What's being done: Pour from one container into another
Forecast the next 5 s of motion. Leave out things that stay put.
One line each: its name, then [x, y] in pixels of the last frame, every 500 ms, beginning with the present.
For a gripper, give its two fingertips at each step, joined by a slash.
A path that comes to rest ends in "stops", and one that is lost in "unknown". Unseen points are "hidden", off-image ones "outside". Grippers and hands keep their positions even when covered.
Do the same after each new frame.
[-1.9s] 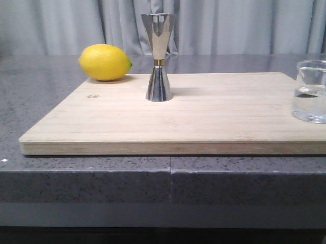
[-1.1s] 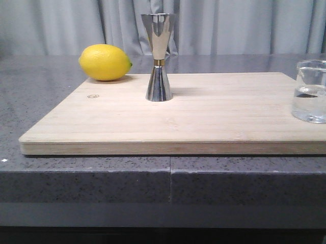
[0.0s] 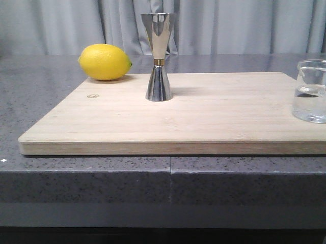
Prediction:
robot's left gripper: outside outside outside outside outside [85, 15]/[87, 4] [122, 49]/[126, 49] [149, 59]/[155, 61] [169, 64]/[177, 68] [169, 63]/[178, 66] [171, 63]/[175, 65]

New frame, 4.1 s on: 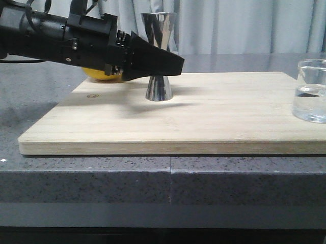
steel jigger: [159, 57] [159, 57] [159, 57] [160, 54] [166, 45] [185, 19] [190, 19] stops
robot's left gripper: [169, 63]/[178, 66] [170, 63]/[178, 66] [172, 64]/[175, 65] [173, 63]/[175, 64] [179, 49]/[181, 49] [201, 25]/[203, 24] stops
robot's right gripper: outside outside outside outside outside outside outside [303, 87]/outside [289, 93]/[322, 88] [290, 88]/[317, 84] [291, 87]/[317, 84]

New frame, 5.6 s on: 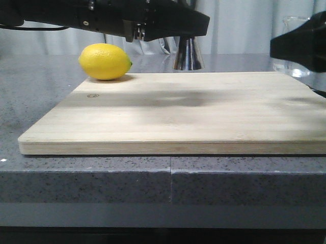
steel jigger: [189, 20] [198, 21] [200, 22] [203, 22] [204, 23] [206, 23] [209, 23] stops
small clear glass beaker: [294, 47] [279, 1] hidden hidden hidden hidden hidden hidden hidden hidden hidden
robot's left gripper: [202, 26]/[205, 26] [212, 27]/[214, 26] [214, 27]/[216, 27] [220, 28]/[223, 28] [221, 28]/[223, 28] [223, 28]/[226, 28] stops
robot's right gripper: [276, 44]/[301, 41] outside outside outside outside outside outside outside outside outside outside

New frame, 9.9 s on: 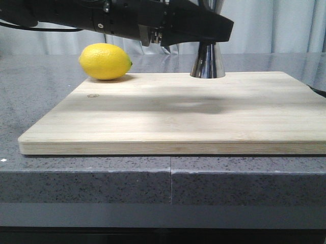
steel jigger: [209, 24] [209, 24] [209, 24] [209, 24] [209, 24] [209, 24] [209, 24] [209, 24] [209, 24] [209, 24] [192, 26]
small clear glass beaker: hidden [277, 18] [269, 35] [261, 56] [255, 66] [254, 66] [253, 66] [257, 65] stops
robot's left gripper: [226, 30]/[228, 29] [226, 30]/[228, 29] [226, 30]/[228, 29] [226, 30]/[228, 29] [226, 30]/[228, 29] [226, 30]/[228, 29] [226, 30]/[228, 29] [226, 30]/[228, 29] [226, 30]/[228, 29] [226, 30]/[228, 29] [214, 30]/[216, 30]
robot's right gripper: outside [263, 22]/[278, 14] [252, 50]/[265, 46] [248, 57]/[260, 51] [240, 70]/[251, 66] [239, 70]/[251, 66] [240, 71]/[251, 66] [242, 78]/[254, 73] [239, 79]/[258, 71] [244, 46]/[264, 38] outside

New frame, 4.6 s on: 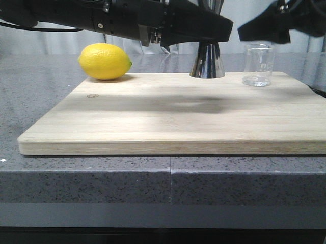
steel jigger: [209, 24] [187, 27] [165, 29] [165, 50] [166, 57] stops
robot's left gripper: [226, 30]/[228, 29] [202, 30]/[204, 30] [179, 37]/[180, 38] [178, 60]/[179, 62] [179, 66]/[180, 68] [180, 66]/[181, 68] [180, 68]/[181, 69] [179, 71]/[181, 73] [177, 80]/[180, 86] [175, 75]/[178, 81] [156, 68]/[158, 73]
robot's right gripper: [245, 34]/[266, 26] outside outside stops

